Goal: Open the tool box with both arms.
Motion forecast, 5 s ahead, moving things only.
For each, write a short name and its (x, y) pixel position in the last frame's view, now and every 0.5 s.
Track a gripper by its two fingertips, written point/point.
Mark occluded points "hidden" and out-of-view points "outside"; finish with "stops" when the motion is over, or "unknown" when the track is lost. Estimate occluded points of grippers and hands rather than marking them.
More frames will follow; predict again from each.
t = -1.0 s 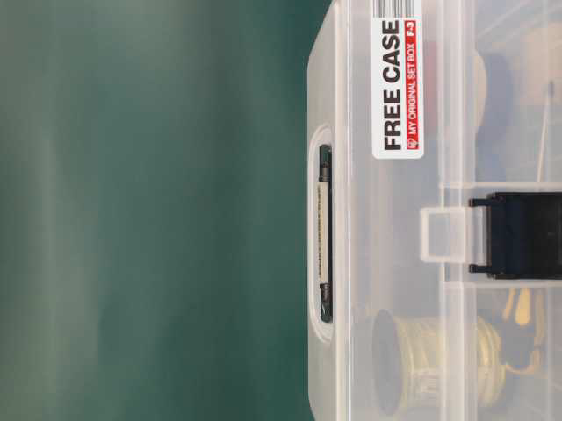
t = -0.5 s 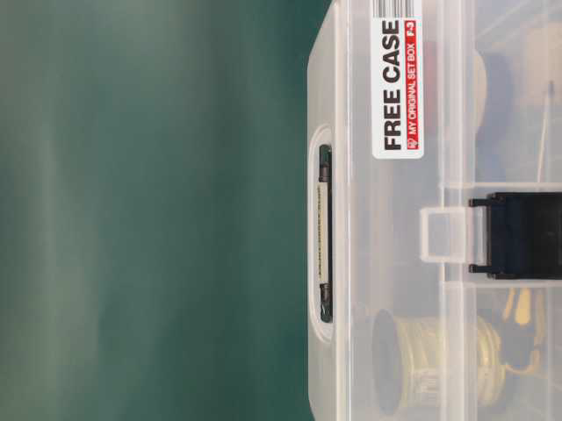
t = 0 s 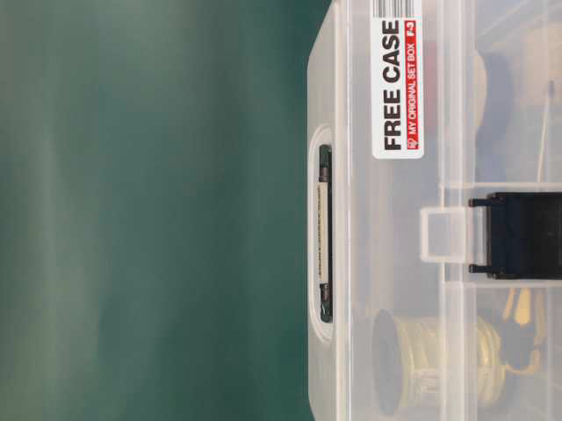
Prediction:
translucent plastic toolbox lid: (379, 230) (379, 230) (379, 230) (379, 230) (380, 228) (373, 228) (332, 228) (309, 227) (282, 227) (271, 228) (280, 229)
right gripper: outside outside outside outside (329, 7)/(334, 2) (329, 8)/(334, 2) outside outside (246, 10)/(250, 5) (245, 34)/(251, 30) (248, 53)/(254, 49)

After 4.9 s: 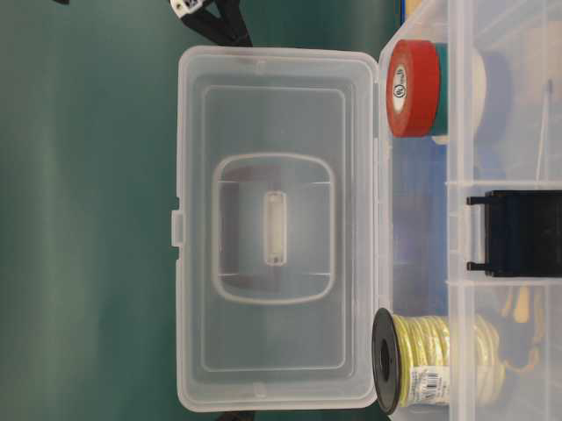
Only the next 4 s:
translucent plastic toolbox lid: (278, 229) (295, 229) (309, 230) stops
right gripper: (246, 51)/(252, 47) (259, 63)/(265, 59) (268, 64)/(274, 59) (260, 20)/(267, 15) (262, 16)/(269, 10) outside outside outside outside
left gripper: (247, 407)/(255, 410) (261, 401)/(269, 405) (273, 396)/(281, 401) outside outside outside outside outside outside

